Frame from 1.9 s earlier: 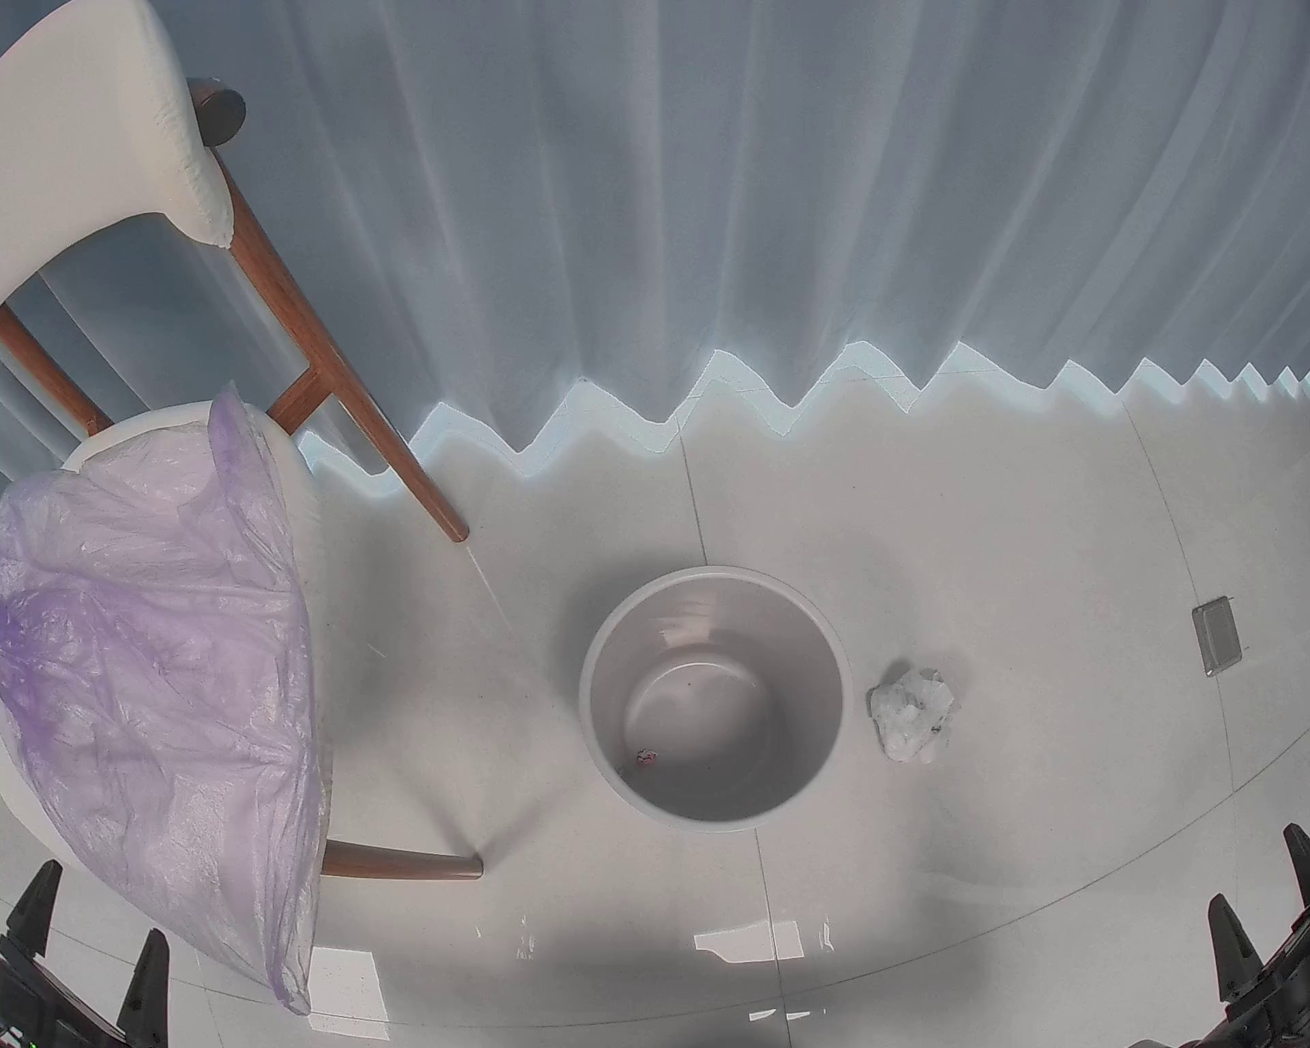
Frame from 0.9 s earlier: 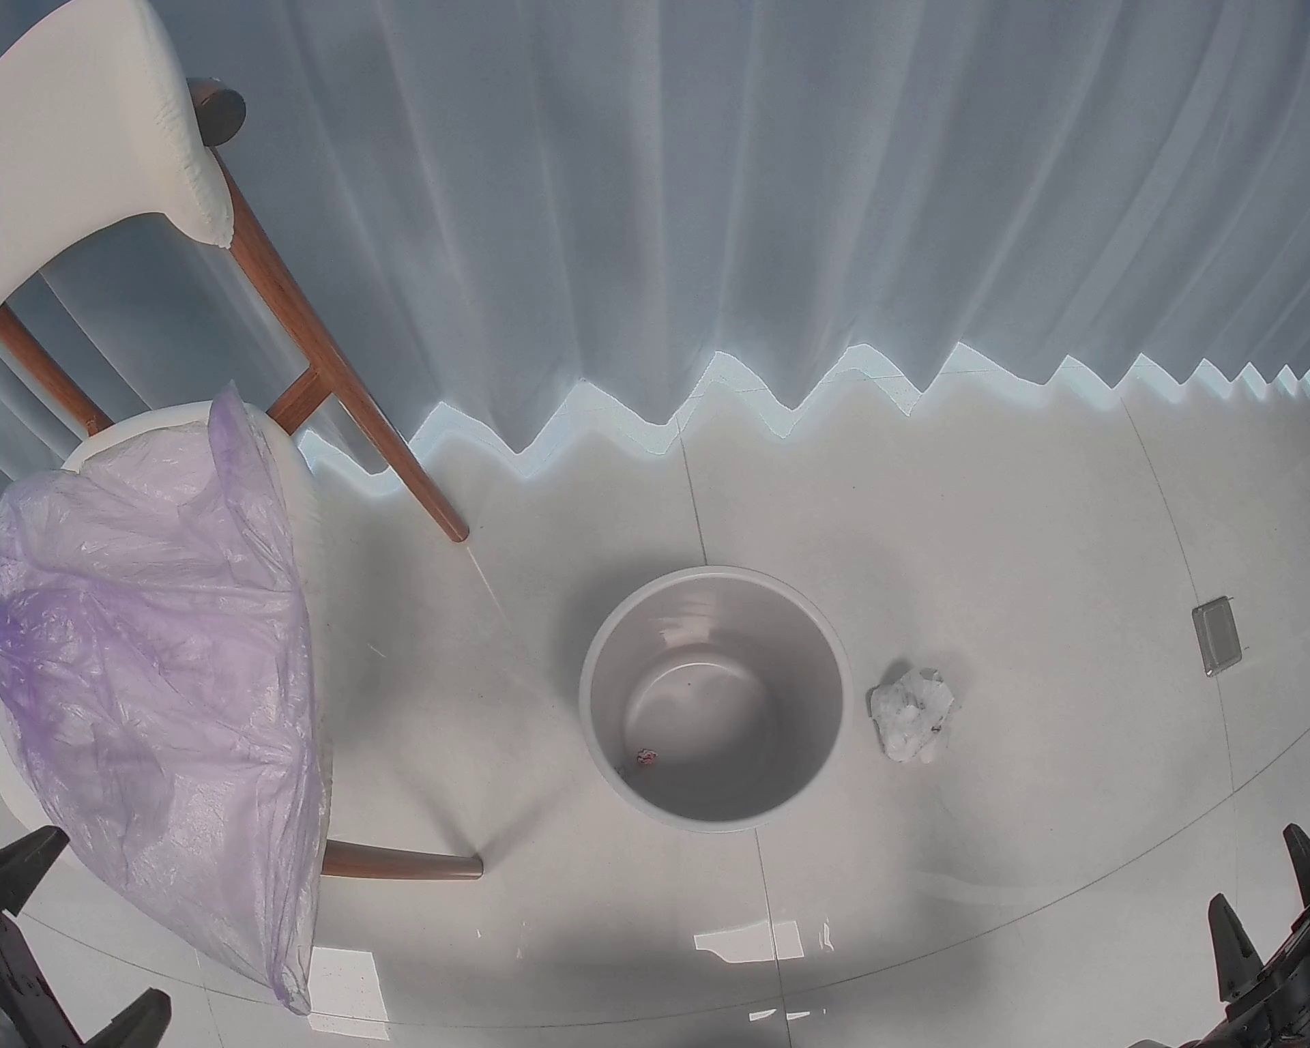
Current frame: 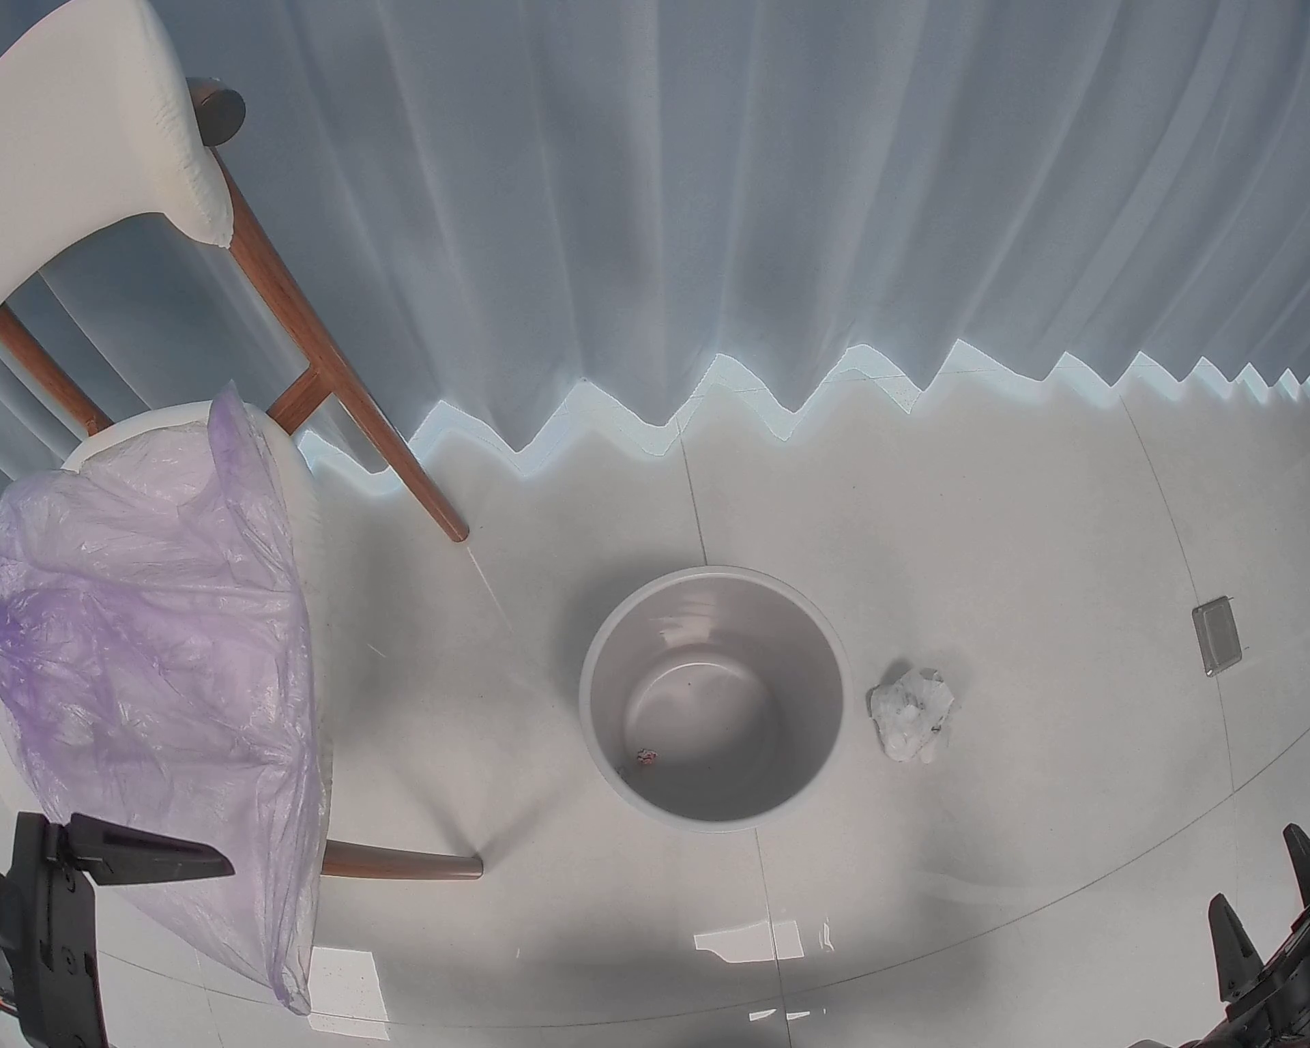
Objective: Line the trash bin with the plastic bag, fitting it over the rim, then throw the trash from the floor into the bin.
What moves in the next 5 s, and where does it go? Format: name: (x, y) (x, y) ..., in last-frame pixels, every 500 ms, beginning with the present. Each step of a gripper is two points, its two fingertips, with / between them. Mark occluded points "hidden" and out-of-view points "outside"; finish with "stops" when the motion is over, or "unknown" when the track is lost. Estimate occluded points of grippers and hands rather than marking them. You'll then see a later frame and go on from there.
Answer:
purple plastic bag: (164, 692) (164, 692) (164, 692) (164, 692) (164, 692) (164, 692) (164, 692) (173, 688) (188, 681) (221, 675) (313, 655)
robot's left gripper: (223, 864)/outside (267, 718)/(334, 948) (265, 641)/(377, 821) (196, 603)/(333, 730) (189, 662)/(320, 776) (230, 648)/(367, 748) (230, 650)/(358, 751) (223, 648)/(339, 734) (283, 681)/(289, 685) (342, 671)/(349, 676) (437, 532)/(444, 536)

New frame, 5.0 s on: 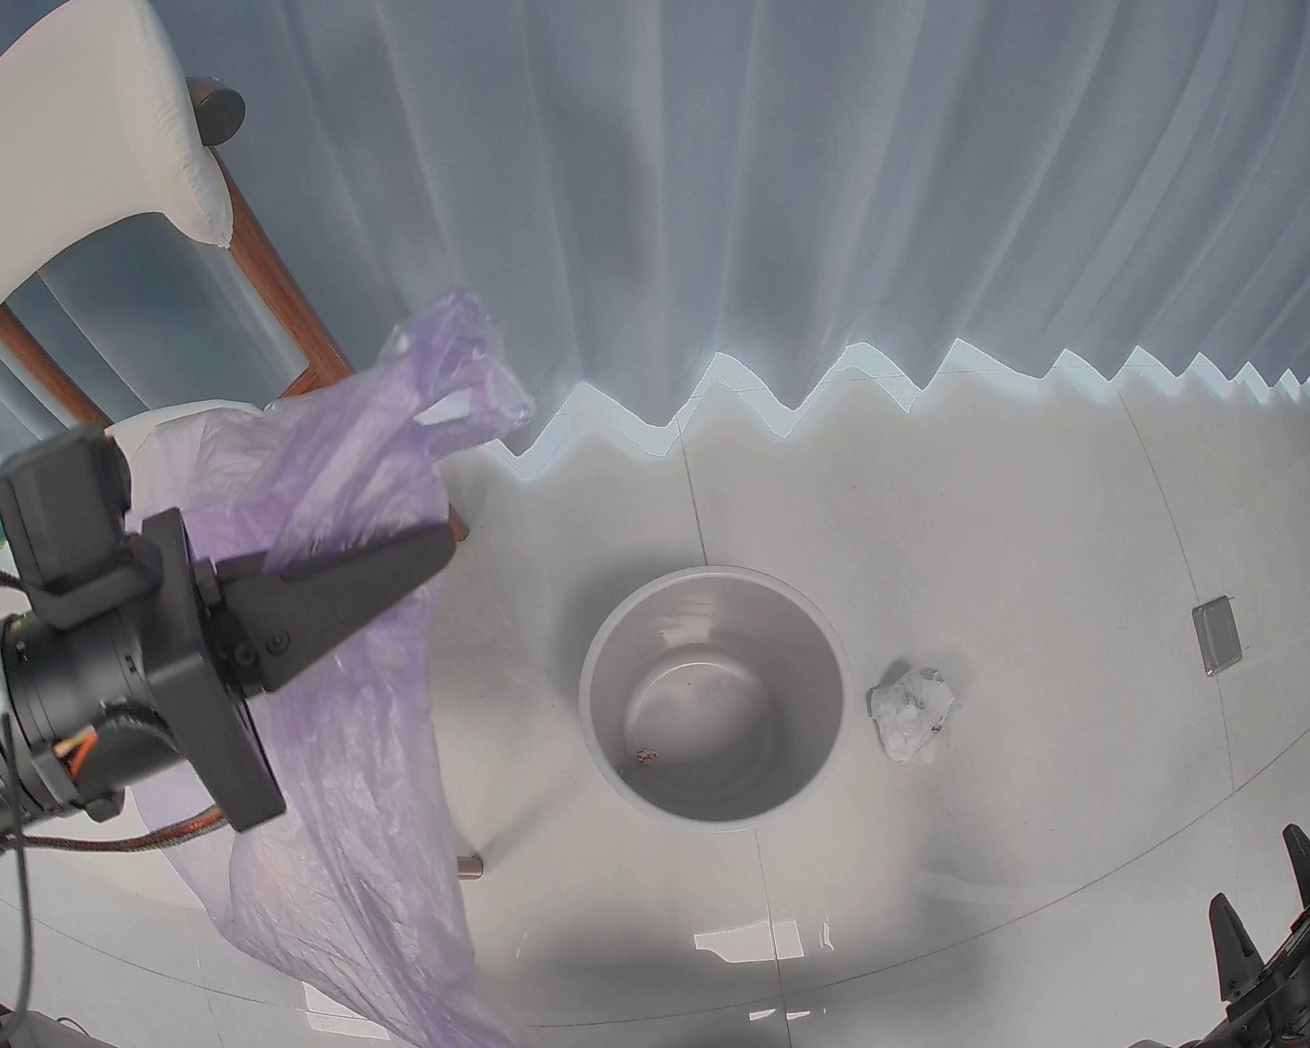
purple plastic bag: (313, 655) (403, 610) (489, 645) (641, 636) (726, 678) (699, 688) (703, 687) (707, 686) (716, 697) (714, 718) (682, 726)
robot's left gripper: (437, 532)/(444, 536) (560, 547)/(566, 553) (682, 621)/(689, 629) (844, 672)/(853, 680) (839, 707)/(847, 714) (733, 642)/(739, 647) (736, 575)/(742, 578) (753, 550)/(759, 552) (756, 563)/(761, 566) (772, 595)/(777, 598) (739, 678)/(744, 682)

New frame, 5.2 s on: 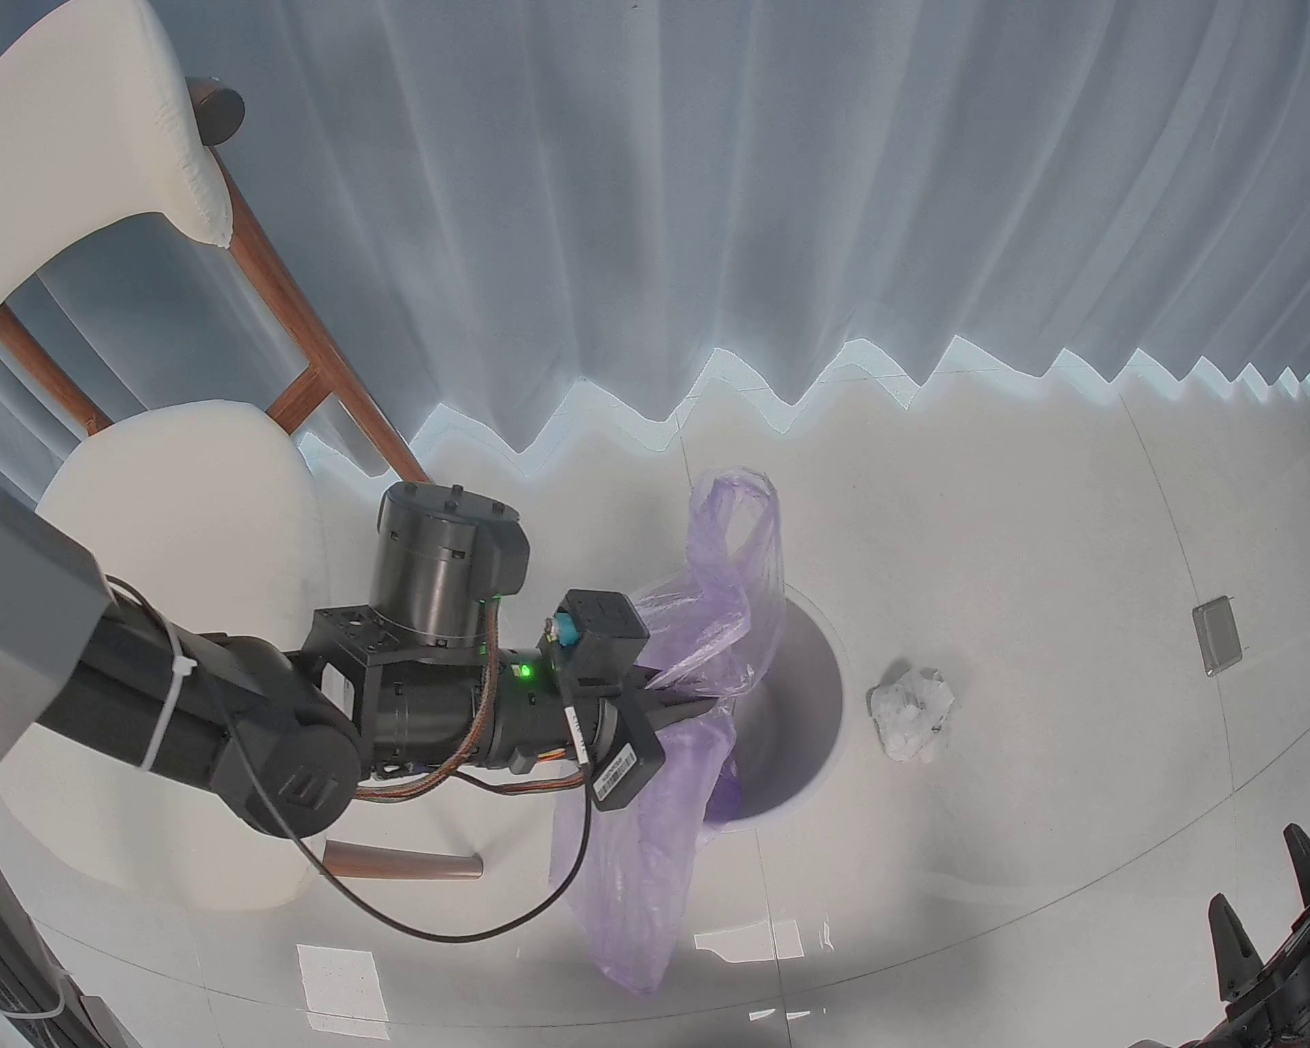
purple plastic bag: (669, 729) (659, 737) (661, 741) (669, 745) (663, 745) (664, 744) (665, 742) (667, 744) (682, 754) (693, 758) (692, 760)
robot's left gripper: (707, 689)/(711, 695) (701, 718)/(704, 725) (705, 728)/(710, 735) (717, 734)/(722, 740) (713, 743)/(717, 749) (714, 742)/(718, 748) (716, 740)/(720, 746) (708, 737)/(712, 743) (706, 736)/(716, 750) (615, 671)/(707, 781) (561, 736)/(646, 857)
robot's right gripper: (1213, 906)/(1282, 837) (1238, 877)/(1280, 814) (1152, 797)/(1170, 799) (994, 664)/(1042, 710) (838, 621)/(919, 669) (763, 573)/(854, 622) (733, 588)/(827, 631) (761, 600)/(782, 611) (794, 585)/(800, 587) (817, 595)/(822, 598) (817, 598)/(823, 600)

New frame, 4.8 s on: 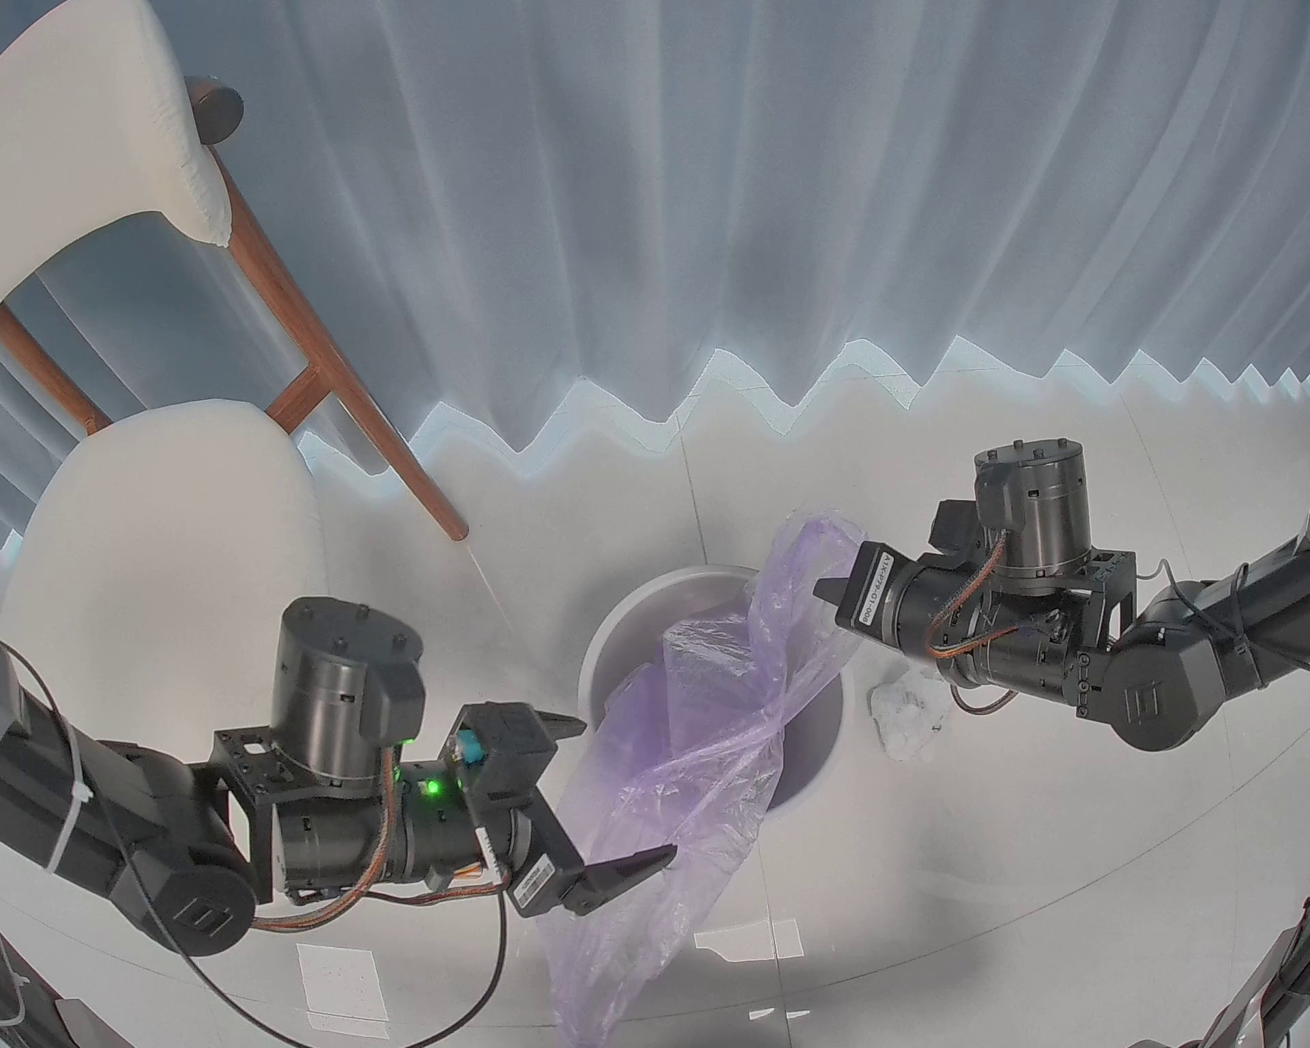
purple plastic bag: (692, 759) (693, 762) (693, 764) (700, 764) (729, 757) (762, 710) (796, 663) (841, 649) (802, 624) (779, 629) (763, 622)
robot's left gripper: (583, 729)/(668, 847) (559, 735)/(644, 858) (583, 732)/(665, 852) (634, 762)/(654, 791) (675, 685)/(680, 690) (685, 528)/(690, 530) (758, 457)/(764, 458) (794, 481)/(800, 482) (720, 468)/(725, 468) (713, 485)/(719, 483) (707, 507)/(712, 505)
robot's right gripper: (818, 597)/(823, 600) (817, 593)/(822, 595) (818, 590)/(824, 592) (827, 580)/(832, 582) (844, 598)/(849, 600) (904, 621)/(908, 620) (936, 579)/(939, 580) (974, 568)/(977, 568) (945, 590)/(949, 589) (898, 617)/(901, 617) (876, 606)/(880, 607)

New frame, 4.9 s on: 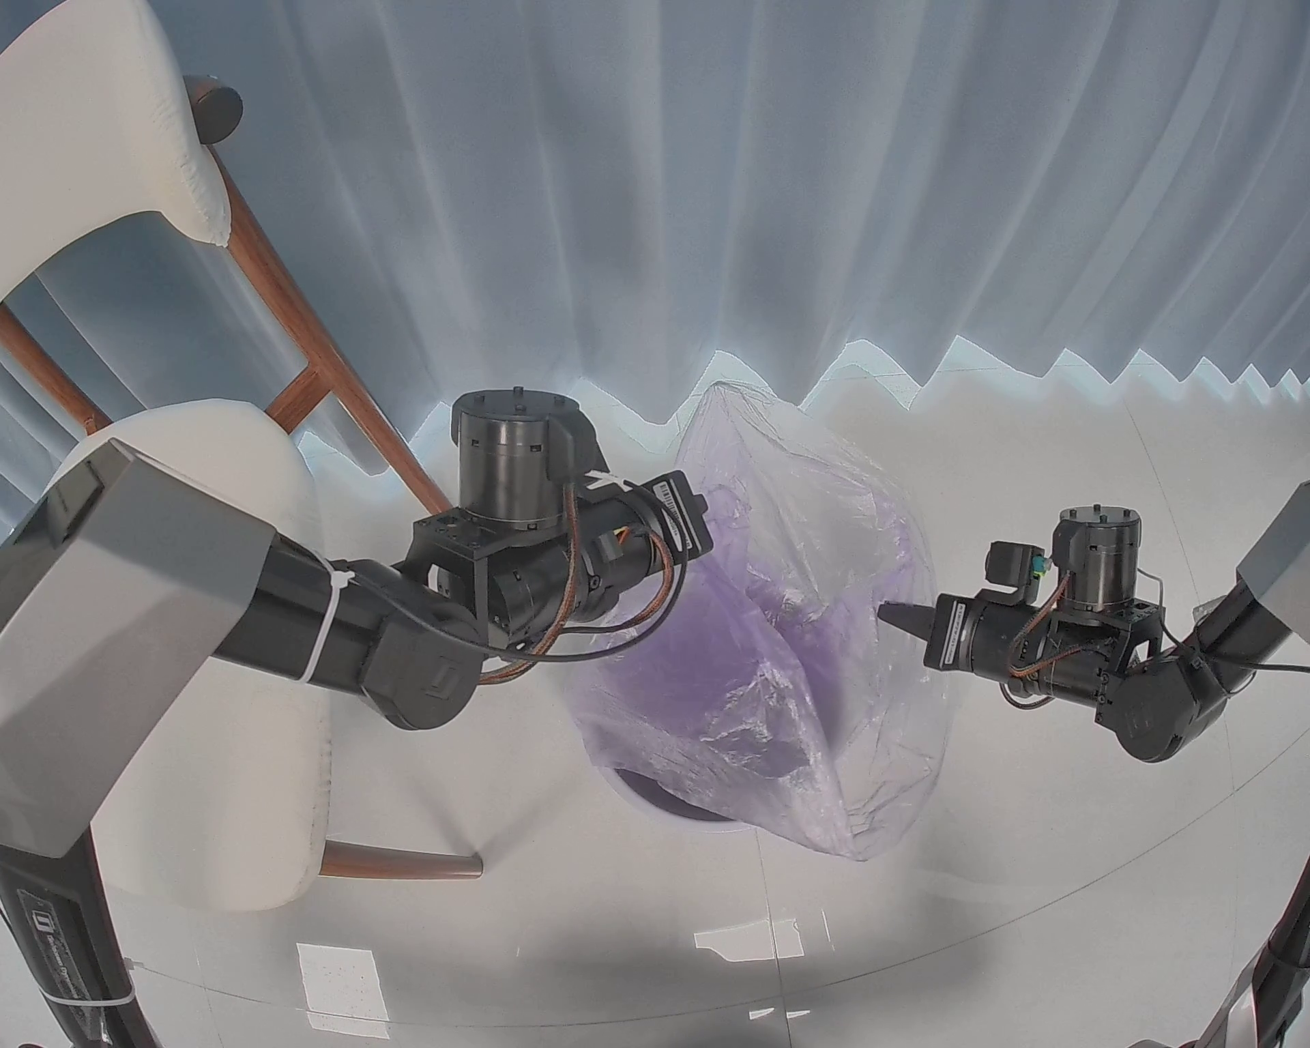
purple plastic bag: (766, 628) (753, 598) (751, 610) (744, 621) stops
robot's left gripper: (695, 506)/(700, 504) (683, 485)/(688, 483) (647, 508)/(652, 506) (598, 556)/(602, 555) (576, 555)/(580, 554) (602, 532)/(606, 531) (567, 553)/(572, 553) (565, 575)/(570, 575) stops
robot's right gripper: (881, 619)/(885, 619) (880, 561)/(884, 562) (882, 590)/(885, 590) (880, 638)/(883, 639) (872, 636)/(875, 637) (870, 622)/(874, 623) (865, 636)/(868, 637) (865, 640)/(877, 644) (909, 609)/(962, 653) (961, 596)/(1011, 677) (868, 547)/(921, 655)

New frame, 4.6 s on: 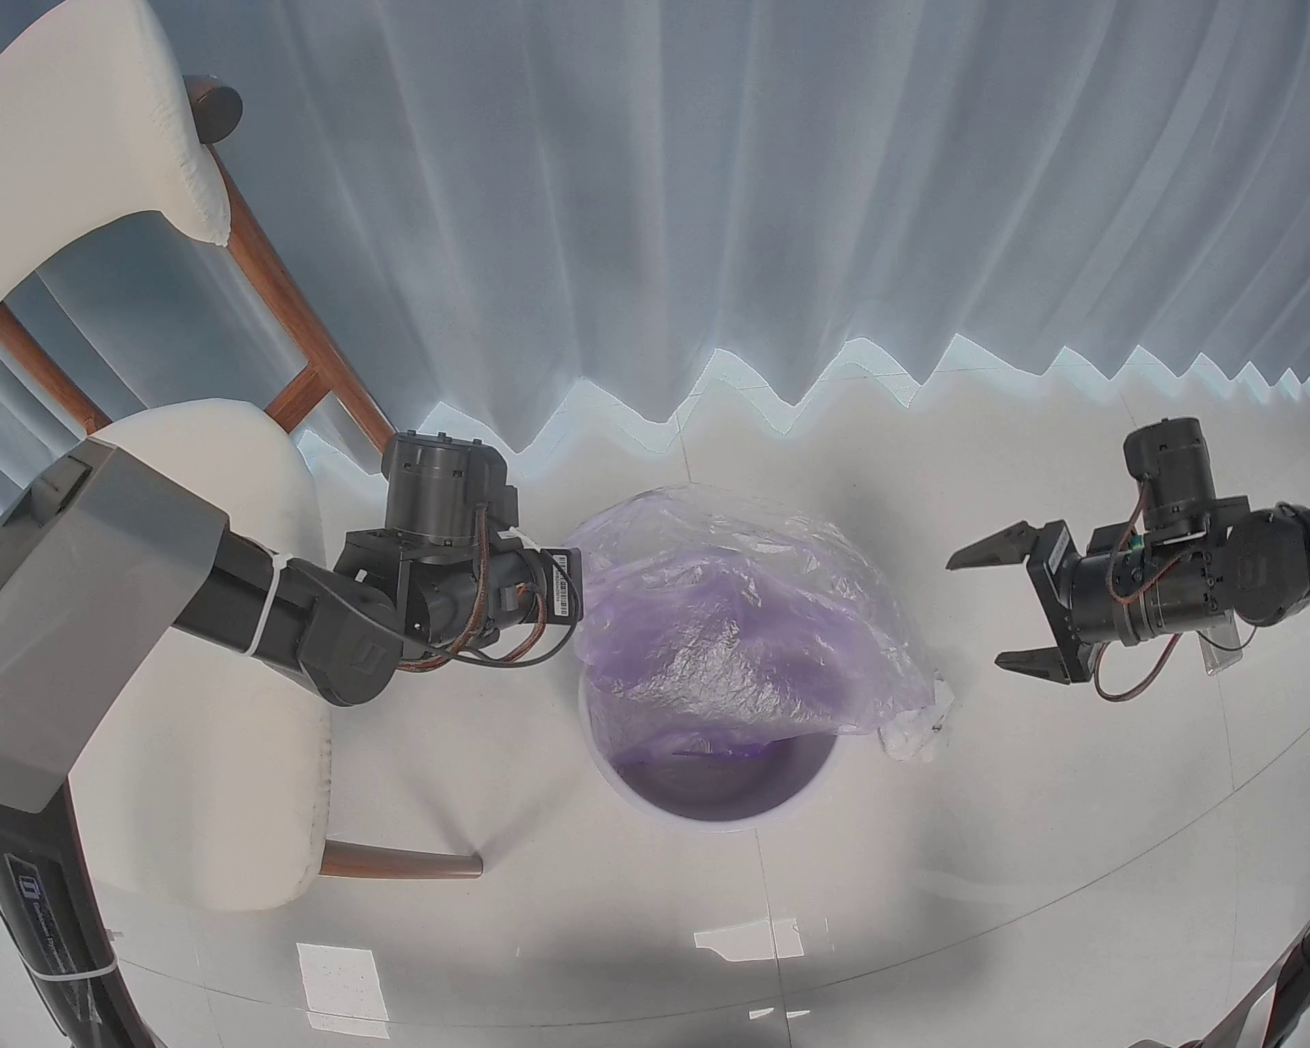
purple plastic bag: (739, 624) (740, 627) (741, 629) (740, 630) (738, 630) (736, 630) (738, 633) (741, 635) (738, 636) (729, 634) (725, 649)
robot's left gripper: (561, 567)/(566, 567) (565, 570)/(570, 570) (573, 562)/(578, 562) (573, 558)/(578, 558) (572, 557)/(577, 557) (565, 556)/(570, 556) (572, 554)/(577, 555) (598, 539)/(603, 540) (589, 530)/(594, 531) (560, 528)/(565, 529) (546, 559)/(551, 561)
robot's right gripper: (949, 572)/(997, 666) (854, 540)/(906, 650) (786, 557)/(842, 665) (754, 611)/(810, 700) (787, 678)/(792, 684) (788, 585)/(847, 707) (804, 561)/(845, 685) (775, 535)/(831, 661) (734, 602)/(806, 716) (770, 678)/(775, 684) (779, 763)/(784, 767)

